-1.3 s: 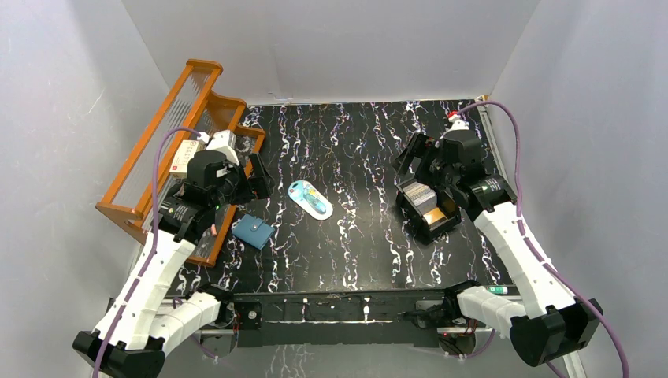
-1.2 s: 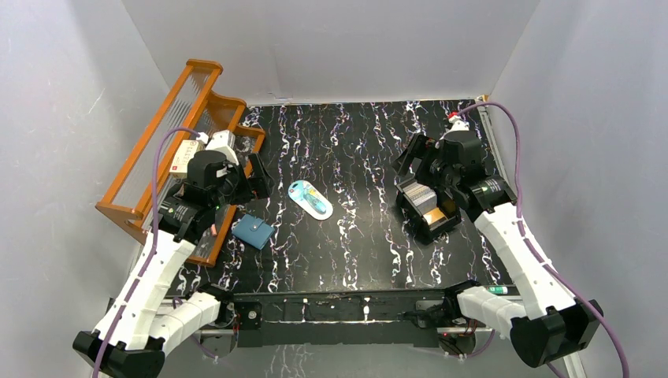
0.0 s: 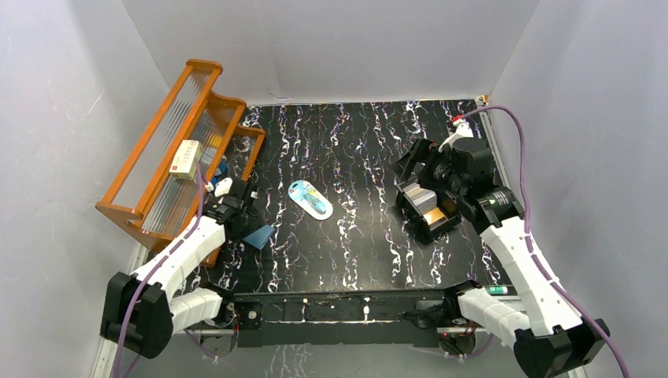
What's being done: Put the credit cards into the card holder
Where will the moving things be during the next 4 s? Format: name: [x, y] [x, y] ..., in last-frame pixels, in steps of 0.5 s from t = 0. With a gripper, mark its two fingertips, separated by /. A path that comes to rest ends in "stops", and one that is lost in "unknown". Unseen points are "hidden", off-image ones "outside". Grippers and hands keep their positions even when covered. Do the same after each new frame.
blue card holder: [255, 232] [275, 235] [295, 239] [302, 239] stops
robot's left gripper: [243, 233]/[256, 225] [256, 223]/[271, 217] [293, 231]/[306, 228] [292, 218]/[307, 214] [282, 226]/[295, 220] [269, 218]/[284, 215] [262, 220]/[279, 217] [262, 220]/[279, 217] [271, 228]/[285, 224]
robot's right gripper: [392, 165]/[417, 172] [389, 167]/[414, 173] [390, 170]/[414, 175] [376, 187]/[387, 191] [337, 225]/[348, 226] [312, 235]/[321, 235] [300, 237]/[309, 236] [306, 236]/[308, 236] [309, 236]/[309, 236]

